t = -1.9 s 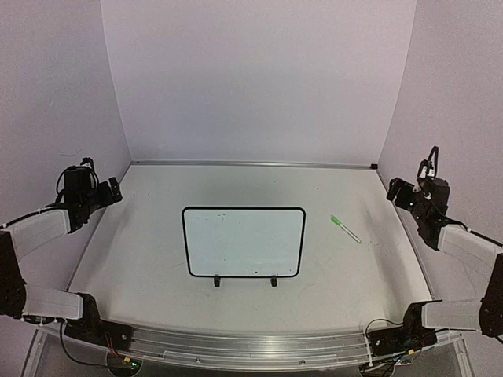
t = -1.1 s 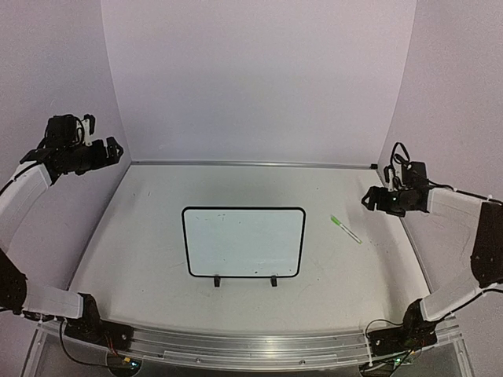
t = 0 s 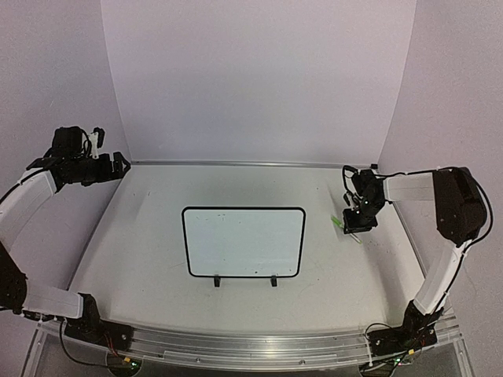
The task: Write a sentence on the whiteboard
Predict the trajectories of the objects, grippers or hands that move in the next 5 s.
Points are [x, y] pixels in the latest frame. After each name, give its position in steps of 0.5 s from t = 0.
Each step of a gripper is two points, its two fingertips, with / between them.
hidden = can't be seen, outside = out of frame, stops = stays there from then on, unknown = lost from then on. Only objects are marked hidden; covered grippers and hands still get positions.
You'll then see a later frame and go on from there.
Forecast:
white marker pen: [348, 232] [349, 232] [351, 231] [333, 166] [304, 182] [276, 197] [261, 205] [261, 199] [264, 163] [264, 152] [267, 158]
green marker cap: [335, 220] [336, 220] [343, 215] [322, 143] [289, 160] [256, 177] [240, 187] [241, 182] [234, 154] [233, 145] [238, 151]
left gripper: [130, 167]/[127, 165] [130, 167]/[128, 165] [138, 167]/[135, 166] [180, 153]/[178, 151] [203, 163]/[201, 160] [227, 173]/[225, 169] [239, 182]/[238, 177] [239, 180]/[239, 176] [231, 154]/[230, 150] [228, 146]/[228, 143] [235, 151]/[234, 148]
right gripper: [344, 232]/[351, 228] [347, 235]/[352, 231] [349, 232]/[353, 230] [332, 171]/[335, 169] [304, 187]/[307, 184] [277, 202]/[280, 199] [262, 210]/[265, 206] [262, 205]/[264, 201] [267, 168]/[268, 164] [270, 155]/[268, 150] [271, 148]/[264, 152]

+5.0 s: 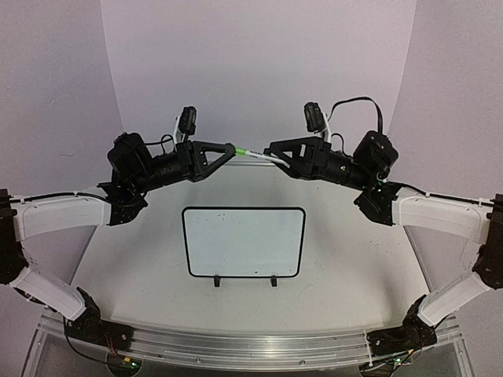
white marker pen: [267, 158] [270, 161] [271, 160] [272, 159] [272, 159] [288, 152] [300, 153] [300, 169] [294, 182] [290, 184] [288, 186]
green marker cap: [238, 151] [243, 153] [244, 152] [245, 152] [245, 152] [208, 130] [180, 148] [170, 216] [171, 244] stops
left gripper: [234, 151]/[233, 148] [239, 153]/[238, 150] [240, 152]/[240, 149] [241, 152]/[240, 149] [241, 152]/[240, 149] [204, 130]/[202, 128] [179, 147]/[176, 145] [169, 214]/[169, 212] [170, 242]/[173, 239] [166, 241]/[177, 237] [164, 207]/[169, 204]
right gripper: [271, 148]/[264, 152] [270, 148]/[264, 154] [266, 151]/[261, 159] [263, 153]/[262, 159] [263, 155]/[262, 159] [286, 150]/[286, 153] [300, 150]/[300, 154] [298, 167]/[299, 169] [291, 181]/[292, 183] [288, 183]/[289, 185] [286, 186]/[287, 186]

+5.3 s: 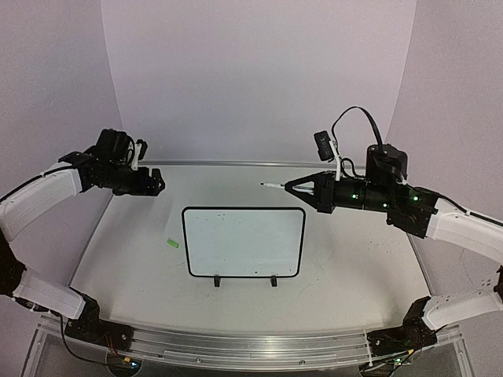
white marker pen: [287, 187] [269, 203] [238, 225] [216, 242] [213, 234] [209, 226] [208, 223] [208, 221] [207, 217] [207, 222] [207, 231]
left gripper: [163, 187]/[164, 185] [176, 195]/[176, 192] [181, 205]/[182, 201] [186, 220]/[187, 215] stops
right gripper: [284, 187]/[285, 187] [266, 204]/[267, 202] [235, 227]/[237, 223] [213, 243]/[215, 240] [209, 235]/[210, 231] [205, 227]/[207, 224] [204, 224]/[206, 221] [204, 221]/[206, 219] [204, 218]/[205, 215] [204, 223]/[205, 221] [204, 232]/[205, 230]

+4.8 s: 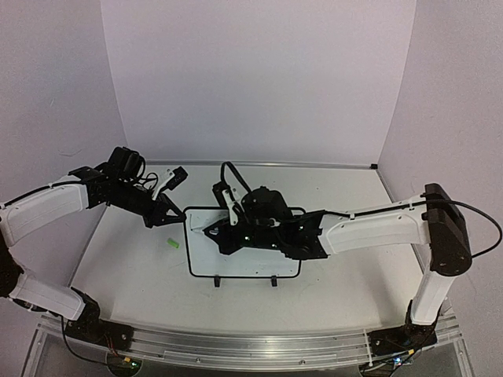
white marker pen: [207, 231] [207, 232] [209, 227] [209, 224] [209, 224] [212, 223] [215, 222] [213, 219] [212, 215] [213, 219] [214, 233]
right gripper: [204, 232]/[205, 229] [204, 233]/[205, 230] [205, 228]/[206, 225] [205, 225]/[207, 222] [205, 225]/[207, 221] [208, 223]/[210, 221] [211, 223]/[213, 220] [210, 220]/[211, 216] [208, 216]/[210, 213] [210, 220]/[211, 217] [211, 234]/[212, 231]

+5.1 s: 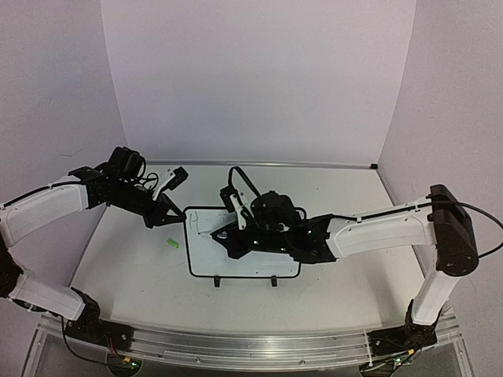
white marker pen: [214, 235] [216, 226] [220, 222] [217, 222] [214, 225] [216, 229] [219, 223] [221, 220] [222, 218] [221, 221] [221, 232]
right gripper: [211, 236]/[212, 233] [213, 227]/[215, 225] [217, 222]/[219, 220] [213, 222]/[215, 220] [210, 225]/[212, 223] [213, 229]/[215, 226] [216, 224]/[217, 221] [218, 221]/[219, 218] [219, 218]/[220, 215] [218, 222]/[219, 218] [218, 233]/[219, 230]

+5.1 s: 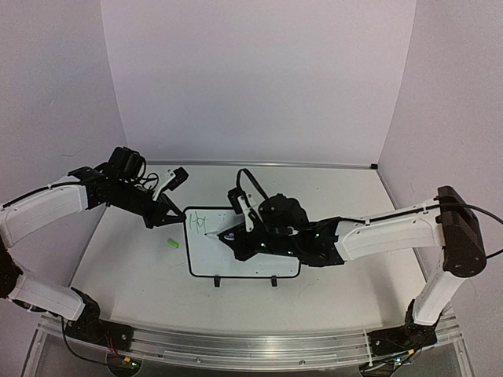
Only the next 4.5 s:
white marker pen: [221, 236] [218, 233] [221, 221] [221, 222] [223, 223] [223, 226] [221, 229] [225, 222] stops
right gripper: [218, 236]/[219, 234] [215, 234]/[216, 231] [218, 222]/[220, 219] [218, 222]/[219, 219] [220, 224]/[222, 220] [220, 227]/[221, 224] [218, 230]/[219, 227] [222, 223]/[223, 220] [222, 225]/[224, 222] [223, 226]/[225, 224]

